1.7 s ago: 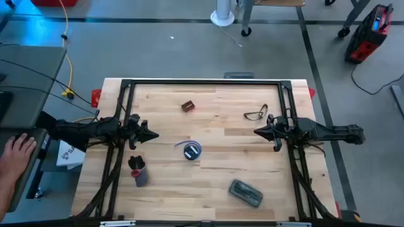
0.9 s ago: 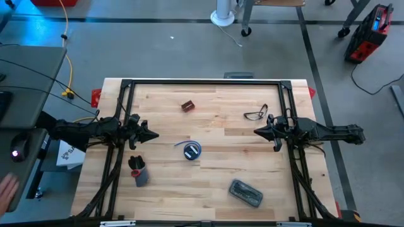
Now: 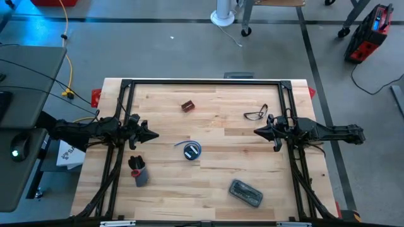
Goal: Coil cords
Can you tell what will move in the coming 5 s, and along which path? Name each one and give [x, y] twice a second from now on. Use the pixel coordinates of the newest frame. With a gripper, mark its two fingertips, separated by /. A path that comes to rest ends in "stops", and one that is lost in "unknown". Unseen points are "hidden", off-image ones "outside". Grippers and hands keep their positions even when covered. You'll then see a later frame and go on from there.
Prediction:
robot's left gripper: [159, 136]/[159, 136] [159, 136]/[159, 136] [159, 136]/[159, 136] [159, 136]/[159, 136] [157, 119]/[157, 119] [167, 108]/[167, 108] [188, 100]/[188, 100] [192, 131]/[192, 131] [180, 142]/[182, 143] [183, 150]/[188, 150] [187, 151]/[192, 150]
robot's right gripper: [253, 132]/[253, 132] [253, 132]/[253, 132] [253, 132]/[253, 132] [253, 132]/[253, 132] [253, 132]/[253, 132] [253, 132]/[253, 132] [273, 100]/[273, 100] [259, 103]/[259, 103] [242, 108]/[242, 107] [243, 109]/[246, 105] [243, 109]/[246, 106]

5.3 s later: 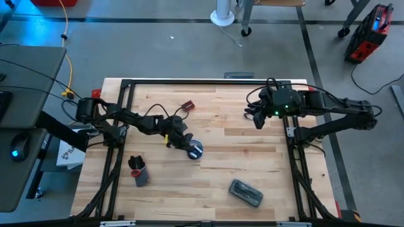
black spool with blue cord: [194, 150] [206, 120] [199, 109] [208, 85] [213, 79] [211, 83] [206, 91] [202, 105] [197, 93] [196, 67] [195, 80]
robot's left gripper: [191, 151]/[191, 151] [201, 118]/[201, 118] [192, 107]/[192, 107] [199, 81]/[199, 81] [204, 76]/[204, 76] [203, 79]/[203, 79] [196, 89]/[196, 89] [194, 104]/[194, 104] [189, 87]/[189, 87] [185, 57]/[185, 57] [184, 84]/[184, 84]
robot's right gripper: [245, 110]/[248, 106] [232, 111]/[232, 106] [230, 112]/[229, 106] [227, 106]/[224, 99] [215, 105]/[214, 98] [200, 103]/[200, 96] [199, 94]/[199, 93] [206, 78]/[206, 77] [217, 74]/[217, 74] [215, 87]/[215, 87] [204, 74]/[204, 74]

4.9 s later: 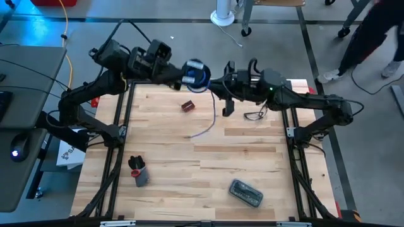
black spool with blue cord: [196, 75] [191, 102] [188, 82] [185, 85] [183, 112] [181, 138] [182, 145] [187, 137] [191, 130] stops
robot's left gripper: [186, 74]/[186, 74] [184, 110]/[184, 110] [180, 70]/[180, 70] [177, 93]/[177, 93] [174, 110]/[174, 110] [176, 135]/[176, 135] [200, 118]/[200, 118] [194, 127]/[194, 127] [188, 123]/[190, 123] [188, 98]/[192, 96] [180, 115]/[184, 115]
robot's right gripper: [202, 81]/[202, 81] [216, 56]/[216, 56] [233, 78]/[233, 78] [233, 110]/[233, 110] [254, 123]/[255, 119] [260, 129]/[263, 123] [260, 140]/[263, 133] [260, 144]/[263, 138] [257, 144]/[260, 138] [257, 144]/[260, 138] [255, 140]/[259, 134]

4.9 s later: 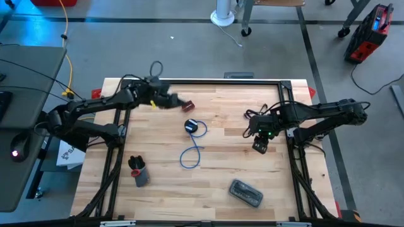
black spool with blue cord: [191, 127] [191, 127] [191, 127] [191, 127] [191, 127] [195, 121] [192, 98] [187, 77] [195, 73] [201, 71] [201, 70]
robot's left gripper: [182, 106]/[187, 106] [179, 120]/[185, 121] [184, 122]/[190, 122] [186, 122]/[191, 121] [186, 123]/[189, 123] [192, 123]/[192, 123] [185, 95]/[185, 95] [177, 64]/[177, 64] [192, 65]/[192, 65] stops
robot's right gripper: [256, 142]/[259, 136] [236, 127]/[241, 123] [232, 129]/[236, 125] [232, 129]/[236, 125] [232, 128]/[236, 124] [232, 128]/[236, 124] [216, 108]/[217, 103] [202, 107]/[201, 101] [199, 101]/[198, 93] [199, 110]/[198, 102] [197, 107]/[197, 100]

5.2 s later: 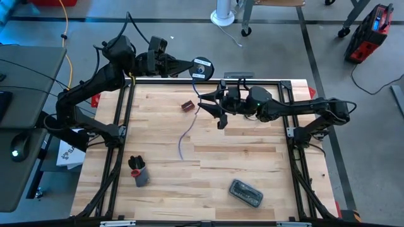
black spool with blue cord: [201, 70] [201, 69] [201, 69] [198, 80] [194, 95] [203, 106] [216, 114] [222, 98] [229, 87] [234, 79] [229, 63]
robot's left gripper: [193, 64]/[193, 64] [193, 64]/[193, 64] [193, 63]/[193, 63] [191, 75]/[191, 75] [187, 85]/[187, 85] [189, 106]/[189, 106] [212, 106]/[212, 106] [216, 87]/[216, 87] [222, 83]/[222, 83] [227, 70]/[227, 70] [224, 60]/[224, 60]
robot's right gripper: [197, 103]/[197, 97] [197, 104]/[197, 98] [196, 107]/[197, 102] [202, 109]/[202, 109] [219, 110]/[219, 110] [218, 100]/[218, 100] [220, 93]/[220, 93] [221, 93]/[221, 93] [215, 88]/[215, 88] [215, 87]/[215, 87] [214, 94]/[214, 94]

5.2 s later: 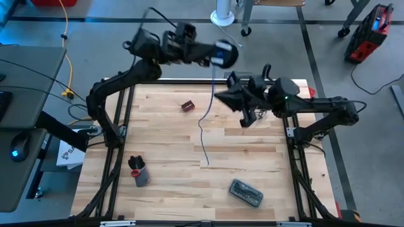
black spool with blue cord: [224, 55] [216, 58] [211, 58] [206, 58] [202, 57] [199, 56] [200, 54] [201, 49] [202, 44] [196, 57] [189, 69]
robot's left gripper: [214, 47]/[214, 47] [207, 51]/[207, 51] [199, 54]/[199, 54] [195, 50]/[195, 50] [192, 51]/[192, 51] [188, 50]/[188, 50] [188, 49]/[188, 49] [189, 48]/[189, 48] [192, 39]/[192, 39] [190, 36]/[190, 36] [183, 58]/[183, 58]
robot's right gripper: [213, 97]/[213, 97] [213, 97]/[213, 97] [200, 93]/[203, 83] [194, 95]/[197, 83] [194, 82]/[199, 73] [194, 83]/[199, 74] [192, 82]/[195, 77] [194, 79]/[194, 79] [198, 89]/[198, 89] [206, 98]/[206, 98] [214, 96]/[214, 96]

